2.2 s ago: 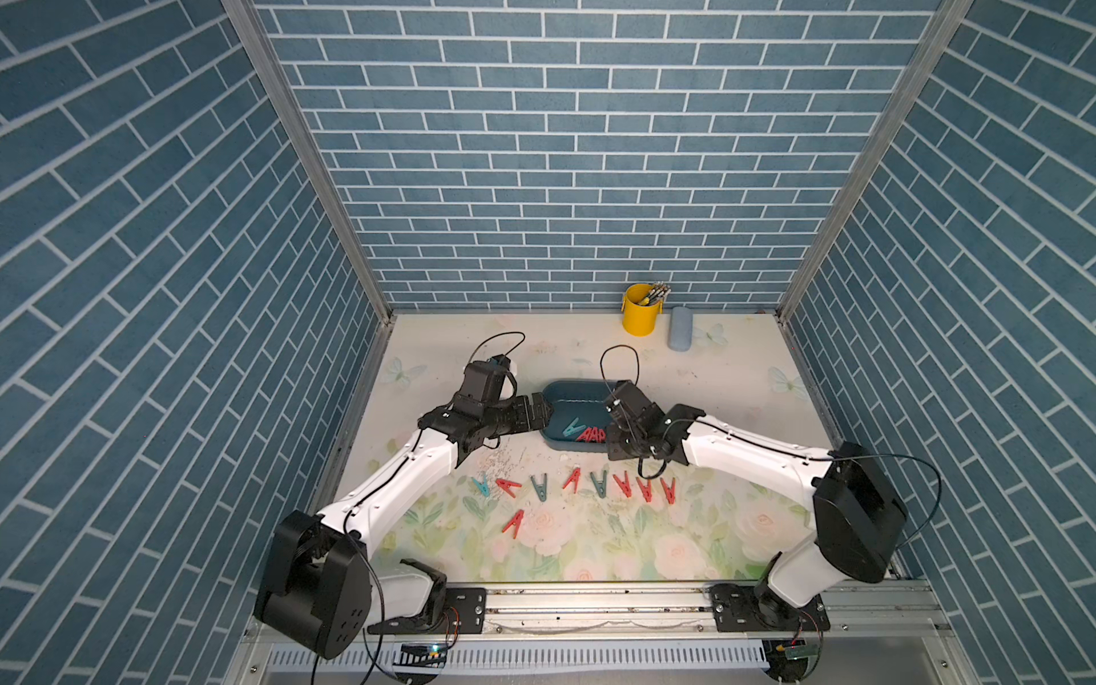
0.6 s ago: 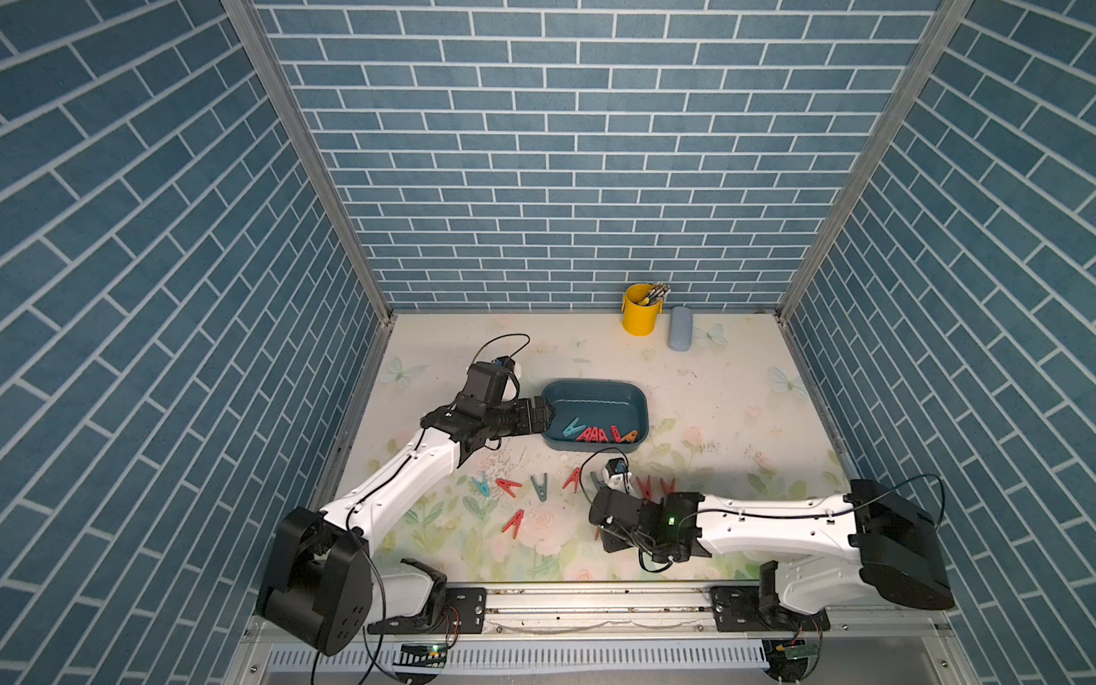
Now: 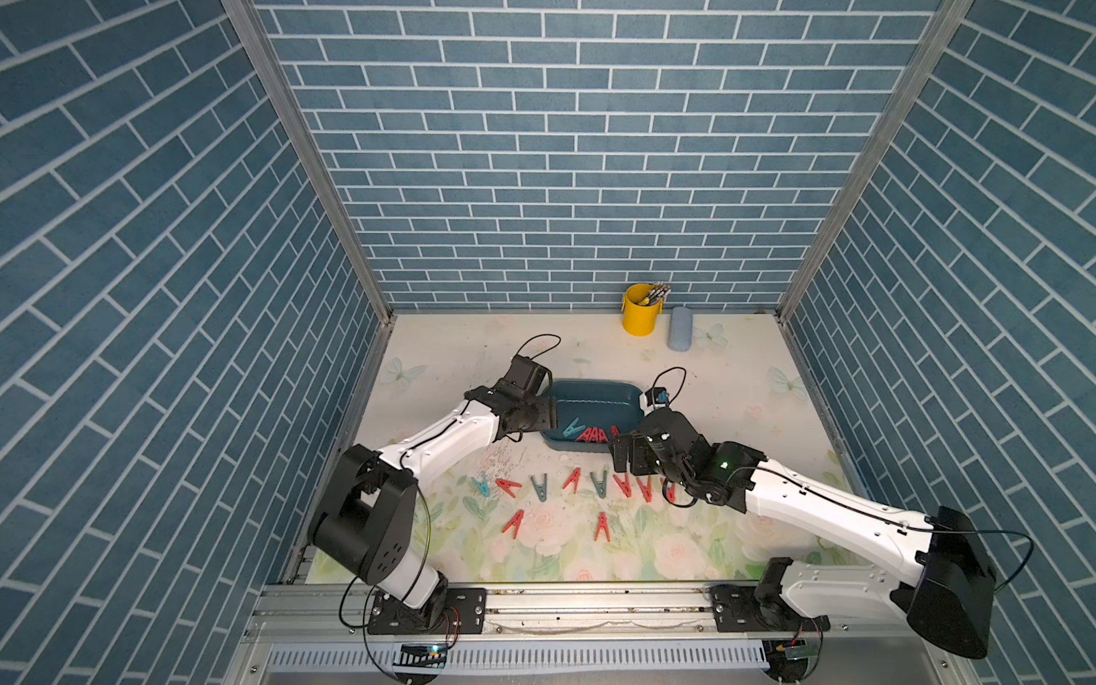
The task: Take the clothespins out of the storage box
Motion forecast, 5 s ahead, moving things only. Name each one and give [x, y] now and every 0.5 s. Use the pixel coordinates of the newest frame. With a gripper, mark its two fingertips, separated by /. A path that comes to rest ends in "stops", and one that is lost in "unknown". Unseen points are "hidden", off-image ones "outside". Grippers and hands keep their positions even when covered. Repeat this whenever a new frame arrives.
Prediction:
orange clothespin: hidden hidden hidden [608, 397] [595, 395] [585, 397] [584, 399] [584, 399] [584, 399] [585, 398] [591, 390]
red clothespin: [592, 435] [592, 435] [597, 430] [582, 416] [565, 404] stops
red clothespin: [615, 435] hidden hidden [594, 402] [582, 397] stops
red clothespin: [601, 435] [601, 435] [606, 430] [591, 413] [574, 401] stops
red clothespin: [584, 435] [584, 435] [590, 429] [573, 419] [557, 407] stops
teal clothespin: [572, 428] [572, 428] [578, 422] [562, 419] hidden hidden hidden [539, 406] stops
robot's left gripper: [524, 418]/[554, 415] [533, 424]/[547, 424] [546, 418]/[549, 418] [540, 428]/[543, 427] [536, 418]/[539, 416] [530, 417]/[533, 416] [525, 410]/[546, 406] [516, 381]/[557, 371] stops
robot's right gripper: [611, 444]/[653, 440] [609, 422]/[650, 420] [612, 420]/[650, 420] [613, 412]/[649, 412] [615, 419]/[651, 418] [596, 404]/[633, 404] [581, 397]/[604, 392] [591, 401]/[604, 394] [590, 408]/[601, 401] stops

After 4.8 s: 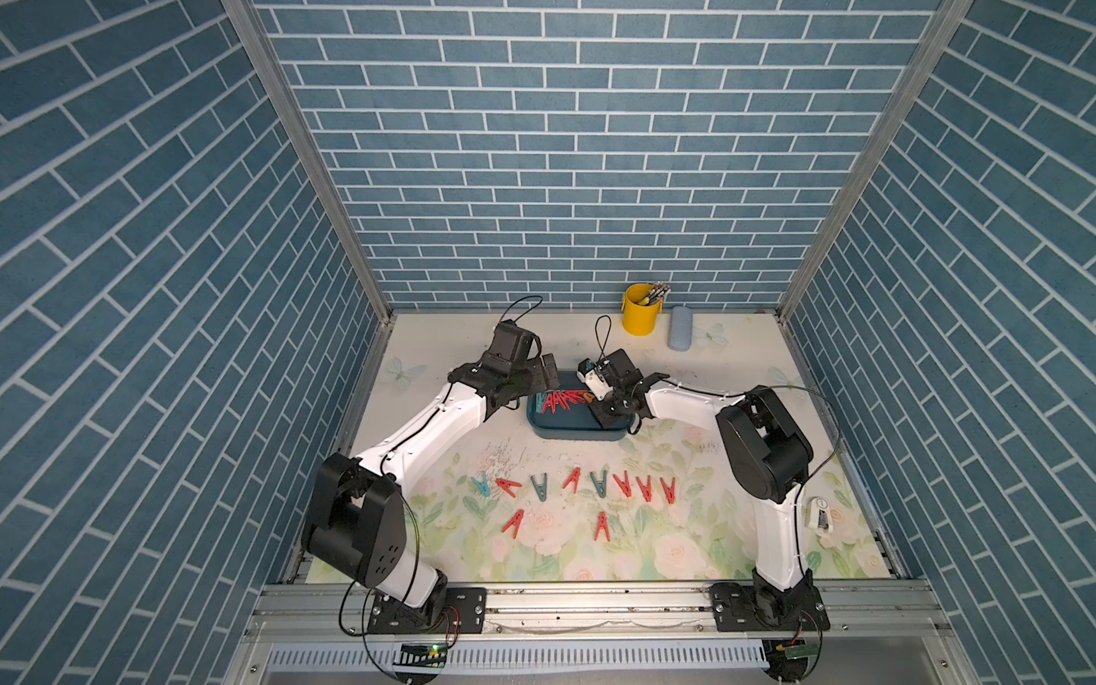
orange clothespin: [587, 396] [597, 390] [608, 409] hidden hidden hidden hidden [623, 526] stops
robot's left gripper: [515, 381]/[555, 370] [505, 389]/[545, 374] [512, 390]/[552, 381] [516, 398]/[556, 392] [516, 400]/[555, 394] [515, 402]/[555, 396] [518, 404]/[557, 397] [532, 416]/[567, 411] [559, 407]/[569, 405] stops
robot's right gripper: [594, 410]/[595, 409] [597, 396]/[599, 395] [609, 437]/[611, 437] [610, 513]/[612, 513] [621, 540]/[624, 539] [612, 538]/[623, 537] [611, 517]/[626, 516] [603, 452]/[641, 451] [606, 411]/[646, 409] [615, 402]/[653, 400] [619, 401]/[656, 400]

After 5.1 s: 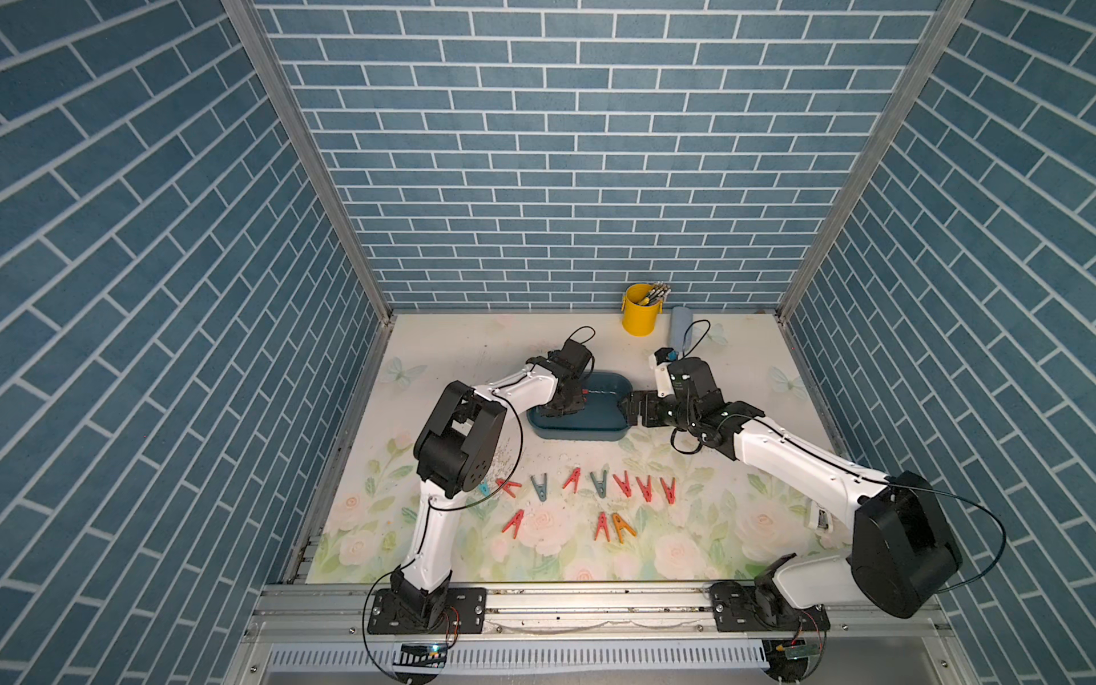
robot's left gripper: [560, 408]/[568, 407] [562, 406]/[565, 406] [565, 397]/[567, 396] [560, 422]/[562, 422] [566, 481]/[568, 480] [575, 528]/[577, 528] [582, 534]/[595, 530] [569, 504]/[589, 498] [522, 448]/[564, 430] [510, 430]/[552, 415] [505, 421]/[547, 407]
robot's right gripper: [618, 402]/[655, 401] [616, 402]/[652, 400] [615, 406]/[649, 407] [611, 423]/[644, 426] [618, 436]/[651, 434] [622, 444]/[654, 439] [623, 447]/[656, 441] [617, 429]/[648, 424] [602, 401]/[616, 397] stops

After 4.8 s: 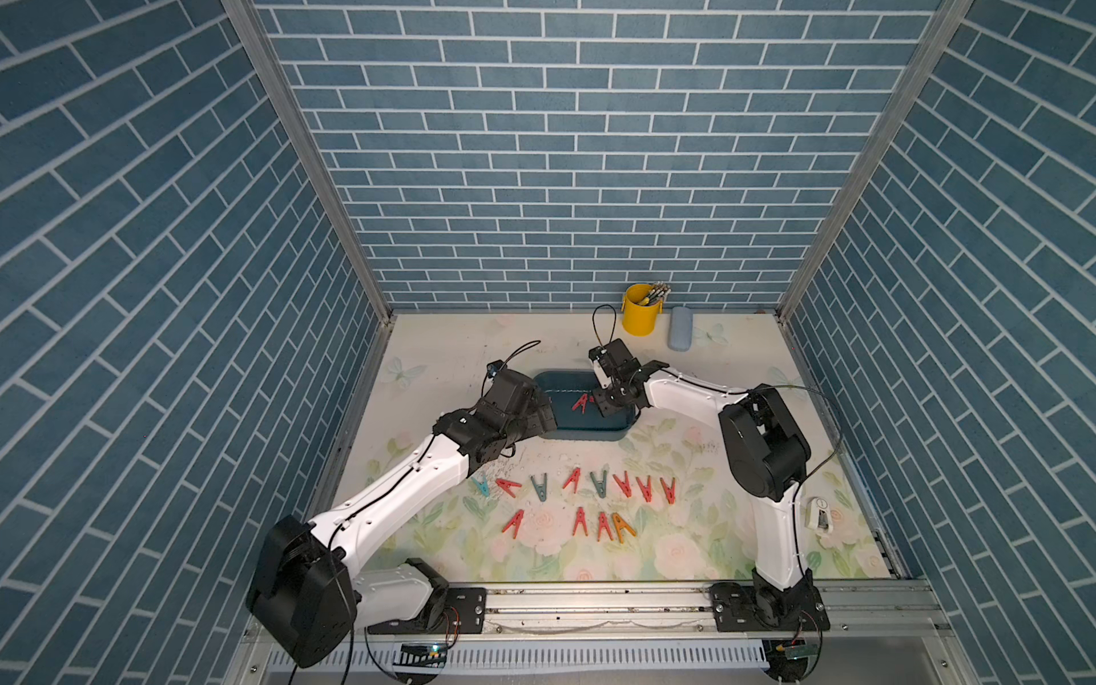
robot's left gripper: [509, 423]/[550, 409] [505, 421]/[546, 407] [506, 420]/[547, 406] [511, 419]/[552, 407] [523, 416]/[563, 409] [531, 419]/[570, 415] [532, 416]/[572, 412] [534, 419]/[573, 414] [542, 416]/[575, 413] [554, 405]/[574, 405] [565, 405]/[584, 409]
robot's right gripper: [598, 403]/[613, 395] [598, 405]/[610, 398] [600, 404]/[602, 403] [598, 395]/[600, 394] [613, 437]/[615, 437] [630, 493]/[632, 493] [644, 523]/[646, 523] [638, 527]/[648, 528] [624, 495]/[644, 495] [614, 439]/[654, 439] [615, 420]/[656, 419]

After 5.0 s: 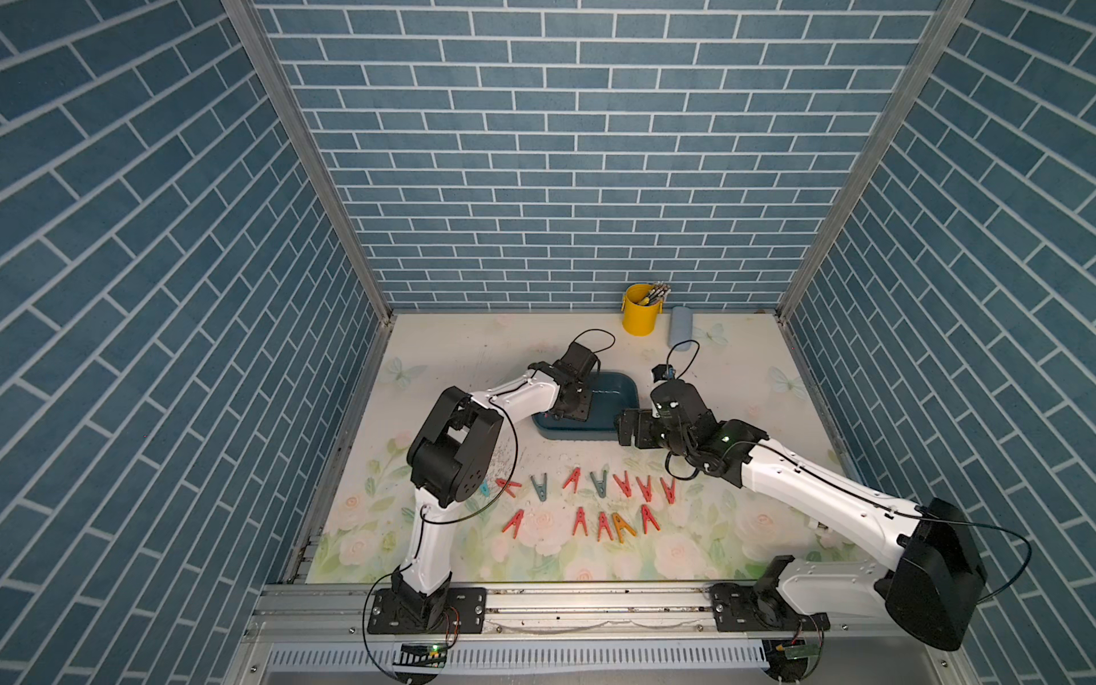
robot's left gripper: [564, 406]/[584, 410] [567, 405]/[585, 409] [569, 407]/[588, 411] [569, 407]/[588, 411] [572, 405]/[590, 410] [571, 404]/[587, 408] [581, 405]/[583, 405] [577, 402]/[579, 402] [563, 449]/[565, 449] [547, 519]/[549, 520] [549, 537]/[552, 538]
robot's right gripper: [615, 419]/[656, 419] [615, 417]/[655, 417] [614, 417]/[654, 417] [615, 424]/[654, 423] [617, 423]/[656, 422] [615, 424]/[654, 423] [616, 423]/[655, 423] [612, 422]/[650, 420] [603, 429]/[637, 425] [598, 436]/[630, 431] [597, 435]/[629, 431]

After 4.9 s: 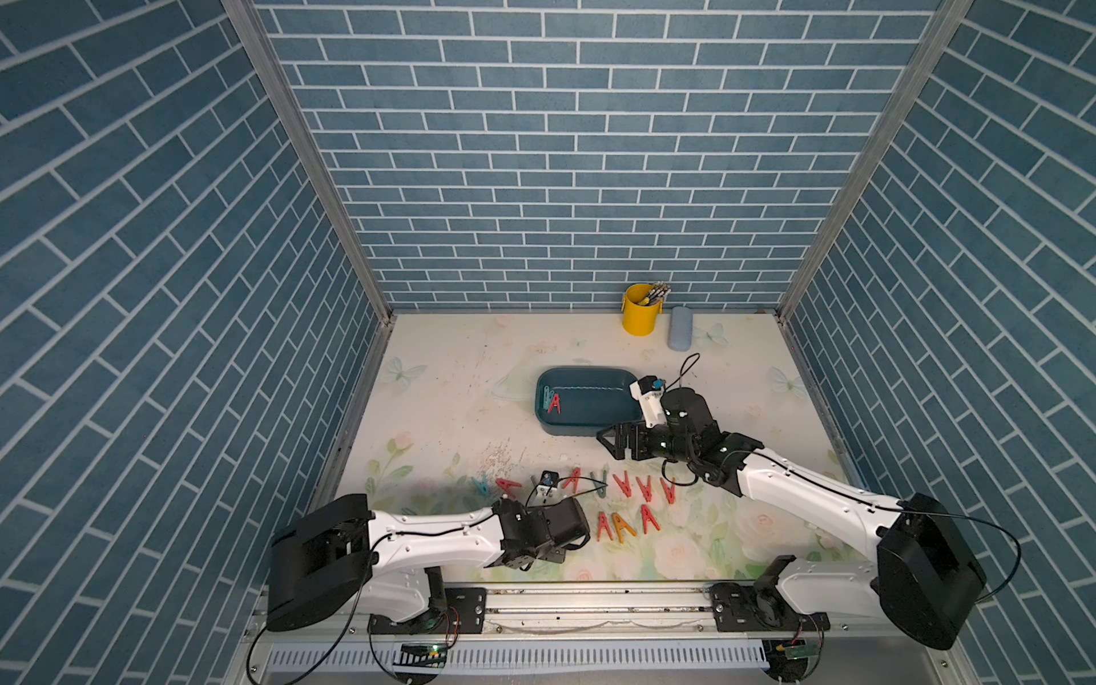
red clothespin: [555, 402] [555, 402] [555, 402] [555, 402] hidden hidden hidden hidden hidden [592, 394] [624, 443]
robot's left gripper: [549, 536]/[551, 536] [540, 533]/[559, 536] [521, 475]/[567, 472] [484, 429]/[528, 416] [476, 420]/[519, 408] [482, 413]/[524, 402] [488, 411]/[529, 401] [492, 411]/[533, 401] [492, 409]/[533, 398] [502, 408]/[541, 398] [526, 410]/[564, 405]
robot's right gripper: [597, 435]/[629, 432] [590, 427]/[623, 424] [569, 404]/[604, 402] [558, 396]/[575, 394] [545, 405]/[563, 401] [565, 400]/[581, 396] [572, 398]/[586, 394] [573, 405]/[584, 402] [576, 402]/[578, 401] [593, 399]/[595, 399] [630, 452]/[632, 452]

